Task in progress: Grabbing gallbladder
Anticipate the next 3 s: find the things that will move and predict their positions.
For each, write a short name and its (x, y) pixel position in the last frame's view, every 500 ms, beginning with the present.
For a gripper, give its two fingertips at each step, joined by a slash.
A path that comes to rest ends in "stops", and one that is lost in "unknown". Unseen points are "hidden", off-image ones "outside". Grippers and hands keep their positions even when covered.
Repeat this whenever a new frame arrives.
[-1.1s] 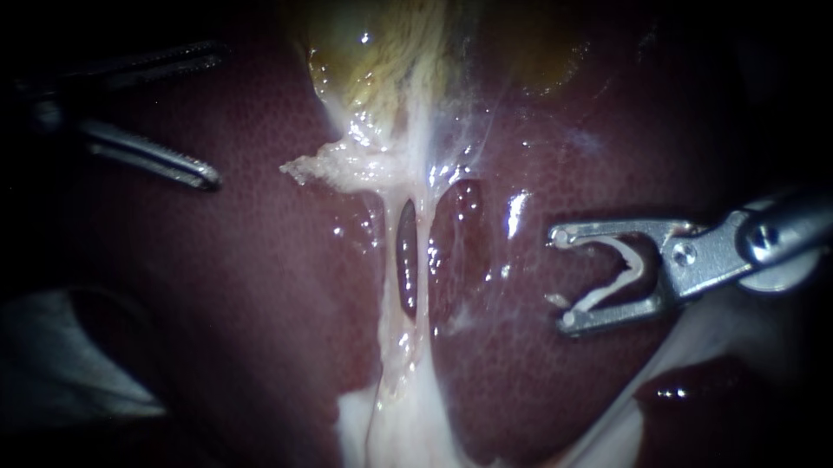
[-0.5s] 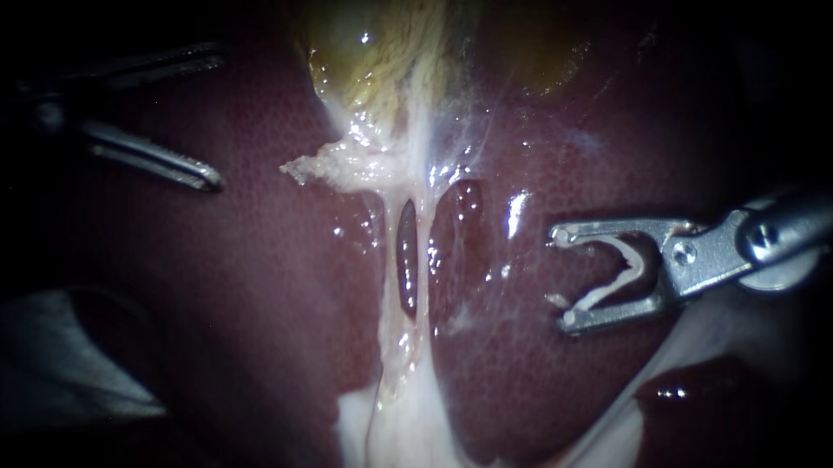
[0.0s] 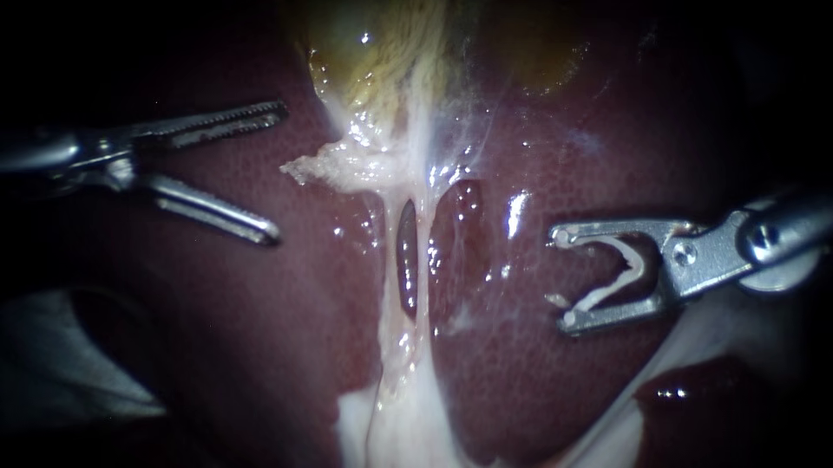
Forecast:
left gripper: (285, 112)/(277, 237) (327, 135)/(320, 259) (346, 139)/(338, 264) (348, 172)/(359, 244) (358, 202)/(357, 212) (346, 193)/(345, 204) (292, 144)/(290, 158)

